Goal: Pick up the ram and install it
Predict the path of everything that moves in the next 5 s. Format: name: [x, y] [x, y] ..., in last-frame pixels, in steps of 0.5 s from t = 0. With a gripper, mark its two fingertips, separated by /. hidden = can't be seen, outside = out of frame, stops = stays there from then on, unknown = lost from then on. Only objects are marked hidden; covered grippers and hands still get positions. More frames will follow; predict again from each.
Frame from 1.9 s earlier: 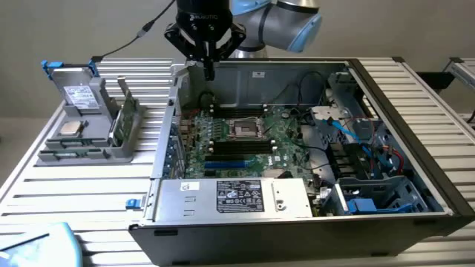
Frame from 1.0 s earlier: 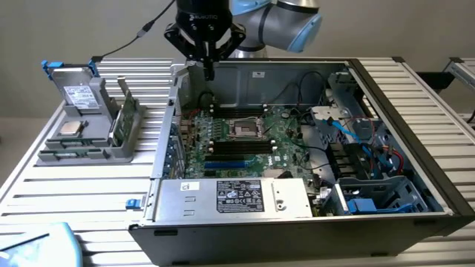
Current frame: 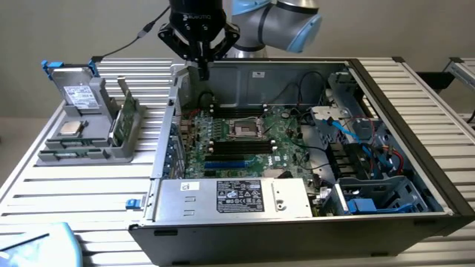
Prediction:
gripper: [206, 77]/[206, 77] [197, 77]/[197, 77] [186, 77]/[186, 77] [175, 78]/[175, 78] [163, 78]/[163, 78] [150, 78]/[150, 78] [139, 78]/[139, 78] [127, 78]/[127, 78] [116, 78]/[116, 78] [104, 78]/[104, 78] [92, 78]/[92, 78]

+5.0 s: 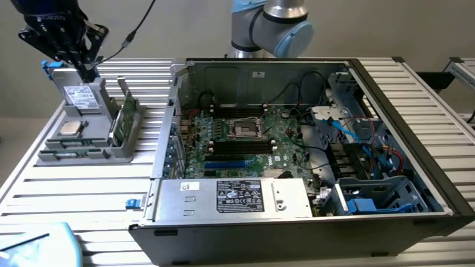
gripper: [92, 78]/[92, 78] [82, 79]/[82, 79] [74, 79]/[74, 79] [66, 80]/[66, 80] [57, 81]/[57, 81] [49, 82]/[49, 82] [47, 83]/[47, 83] [45, 84]/[45, 84] stops

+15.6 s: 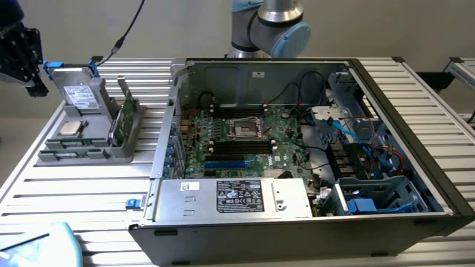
gripper: [40, 94]/[40, 94] [40, 94]/[40, 94] [40, 94]/[40, 94] [41, 92]/[40, 95] [42, 92]/[40, 95] [42, 92]/[39, 96] [43, 91]/[38, 97] [43, 89]/[37, 98] [45, 89]/[37, 100] [46, 91]/[39, 102] [48, 94]/[41, 105]

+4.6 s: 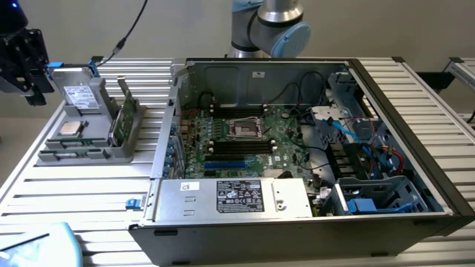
gripper: [46, 91]/[39, 102] [49, 95]/[42, 105] [51, 98]/[44, 109] [53, 101]/[47, 112] [55, 104]/[49, 115] [57, 107]/[51, 118] [60, 110]/[54, 121] [62, 113]/[56, 124] [64, 116]/[59, 128] [66, 120]/[61, 131] [68, 123]/[63, 134]

